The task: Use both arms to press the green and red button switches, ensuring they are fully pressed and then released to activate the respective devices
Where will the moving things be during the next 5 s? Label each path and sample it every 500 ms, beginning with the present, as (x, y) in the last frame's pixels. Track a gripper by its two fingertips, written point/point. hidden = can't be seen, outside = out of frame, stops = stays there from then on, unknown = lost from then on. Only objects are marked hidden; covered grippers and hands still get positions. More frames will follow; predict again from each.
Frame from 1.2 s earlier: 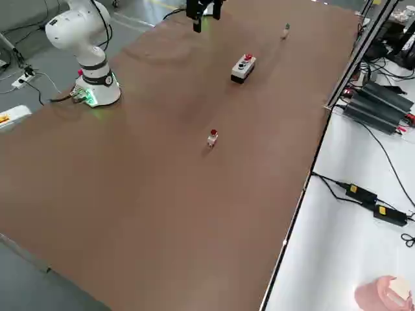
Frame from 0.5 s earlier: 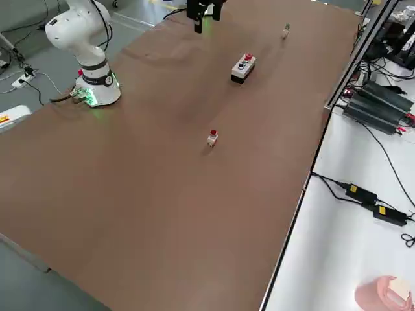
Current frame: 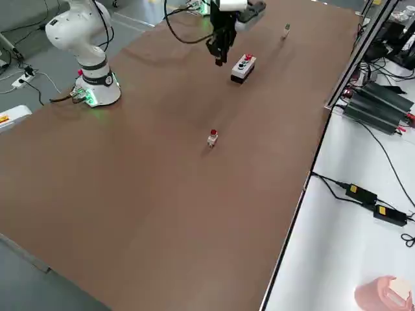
robot's left gripper: outside outside (294, 12)/(294, 12) (290, 18)/(290, 18) (290, 23)/(290, 23) stops
robot's right gripper: (219, 65)/(223, 61) (226, 88)/(226, 87) (219, 106)/(219, 105) (219, 114)/(220, 114) (217, 124)/(217, 124) (216, 128)/(216, 128) (215, 131)/(216, 131) stops

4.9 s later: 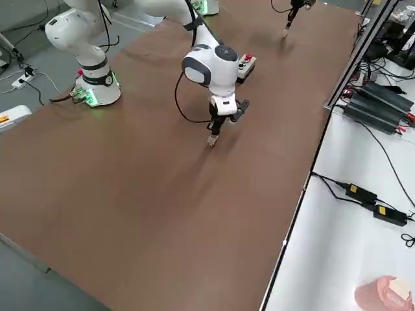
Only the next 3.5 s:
robot's left gripper: (289, 26)/(289, 26) (289, 26)/(289, 26) (289, 25)/(289, 25) (289, 24)/(289, 24) (291, 20)/(291, 20) outside outside outside
robot's right gripper: (217, 133)/(217, 133) (217, 133)/(217, 133) (216, 133)/(217, 133) (214, 131)/(214, 131) (214, 131)/(214, 131) (217, 125)/(220, 122) (215, 115)/(226, 102) (204, 99)/(216, 86)

